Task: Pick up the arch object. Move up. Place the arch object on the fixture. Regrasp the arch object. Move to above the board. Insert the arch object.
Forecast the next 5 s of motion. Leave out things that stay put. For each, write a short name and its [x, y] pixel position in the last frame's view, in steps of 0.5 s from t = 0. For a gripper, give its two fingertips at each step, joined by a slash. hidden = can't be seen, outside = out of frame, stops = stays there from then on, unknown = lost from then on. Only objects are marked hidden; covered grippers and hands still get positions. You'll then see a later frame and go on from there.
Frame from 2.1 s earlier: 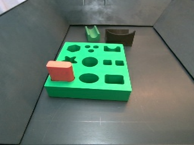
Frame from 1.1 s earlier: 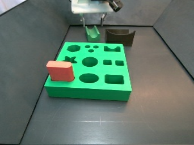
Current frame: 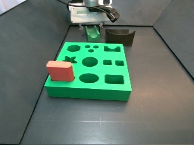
green arch block: [92, 34] [92, 34] [93, 34] [93, 30] [93, 22] [93, 13] [94, 4] hidden hidden hidden hidden
gripper: [99, 34]/[85, 35] [95, 34]/[88, 34] [95, 34]/[88, 35] [95, 32]/[89, 32] [96, 24]/[89, 24] [96, 13]/[89, 14] [96, 2]/[88, 3] outside outside outside outside

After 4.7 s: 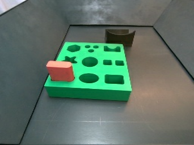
green arch block: hidden hidden [120, 0] [121, 5] [121, 18] [120, 29] [120, 32] stops
gripper: outside [127, 1]/[117, 1] [126, 2]/[117, 2] [124, 12]/[116, 12] [123, 28]/[115, 27] [123, 37]/[116, 37] [129, 35]/[112, 35] [131, 22]/[113, 23] [135, 13]/[115, 12] [140, 0]/outside [139, 1]/outside

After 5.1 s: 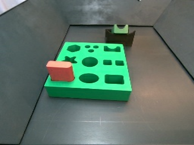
green arch block: [120, 32] [120, 32] [120, 32] [120, 32] [120, 32] [120, 32] [120, 32] [120, 32] [119, 24] [119, 10] hidden
gripper: [138, 1]/outside [137, 0]/outside outside outside outside [132, 11]/[112, 11] [129, 24]/[111, 25] [125, 33]/[114, 33] [123, 25]/[115, 25] [123, 12]/[114, 12] outside

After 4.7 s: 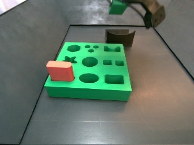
green arch block: [119, 5] hidden hidden hidden hidden hidden [111, 3] [118, 15] [116, 30] [114, 34] [113, 38]
gripper: [124, 7]/[114, 6] outside outside outside outside outside outside [126, 14]/[114, 13] [123, 28]/[112, 28] [121, 31]/[110, 31] [120, 34]/[109, 33]

